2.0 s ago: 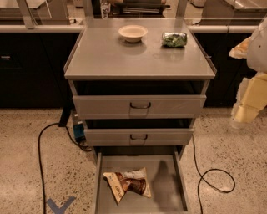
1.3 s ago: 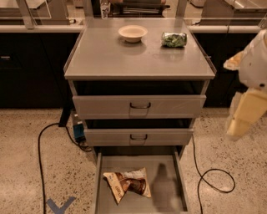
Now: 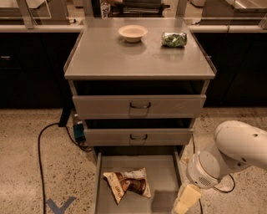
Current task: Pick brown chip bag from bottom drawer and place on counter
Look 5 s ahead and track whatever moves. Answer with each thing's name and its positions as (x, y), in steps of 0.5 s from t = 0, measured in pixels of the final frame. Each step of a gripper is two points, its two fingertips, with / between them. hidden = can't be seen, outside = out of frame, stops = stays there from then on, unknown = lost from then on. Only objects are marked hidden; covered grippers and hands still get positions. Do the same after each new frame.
robot gripper with yellow fingers: (175, 212)/(185, 160) (169, 212)/(177, 163) (153, 212)/(161, 171) (139, 205)/(152, 167) (134, 199)/(150, 166) (130, 201)/(147, 171) (125, 202)/(144, 175) (118, 207)/(135, 181) (115, 206)/(133, 181) (114, 203)/(131, 181) (113, 202)/(129, 180)

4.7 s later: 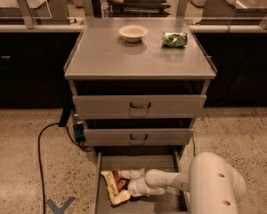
brown chip bag: (124, 184) (123, 183) (122, 185) (120, 188) (120, 189) (120, 189) (120, 189) (120, 188) (120, 186) stops
robot gripper with yellow fingers: (113, 202)/(130, 180) (113, 202)/(129, 180) (115, 199)/(127, 182) (118, 194)/(124, 186) (118, 193)/(123, 187) (118, 193)/(123, 187) (118, 193)/(123, 187) (117, 195)/(124, 184) (114, 197)/(128, 178) (112, 198)/(131, 174) (114, 203)/(132, 176)

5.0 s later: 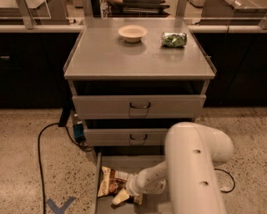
brown chip bag: (121, 185) (121, 185) (121, 185) (121, 185) (121, 185) (121, 185) (120, 186) (120, 186) (116, 189) (110, 193) (98, 186)
robot gripper with yellow fingers: (114, 203)/(132, 176) (111, 203)/(131, 177) (111, 205)/(132, 179) (112, 208)/(132, 181) (112, 210)/(131, 183) (112, 210)/(129, 185) (115, 205)/(126, 187) (118, 200)/(123, 190) (117, 197)/(120, 191) (114, 197)/(117, 191) (105, 186)/(107, 180)

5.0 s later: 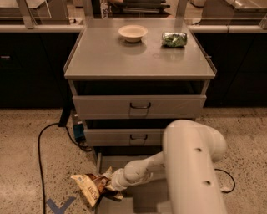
brown chip bag: (98, 186) (94, 185) (91, 178) (89, 167) (87, 157) (82, 146) (80, 135) (75, 117) (71, 90) (70, 71) (73, 70)
robot gripper with yellow fingers: (105, 186)/(107, 180) (102, 185)/(104, 179) (101, 178)/(103, 172) (100, 167)/(102, 161) (100, 157)/(102, 150) (97, 146)/(99, 139) (95, 134)/(97, 127) (92, 114)/(94, 108) (90, 88)/(93, 81) (91, 69)/(94, 63) (93, 68)/(96, 61)

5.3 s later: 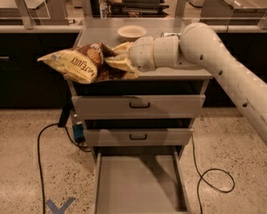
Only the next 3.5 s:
brown chip bag: (88, 63) (116, 56) (131, 54) (131, 53) (131, 48) stops
robot gripper with yellow fingers: (105, 60)/(108, 54) (129, 54)/(131, 48) (143, 53)/(146, 48) (142, 52)/(145, 47) (140, 49)/(143, 45) stops

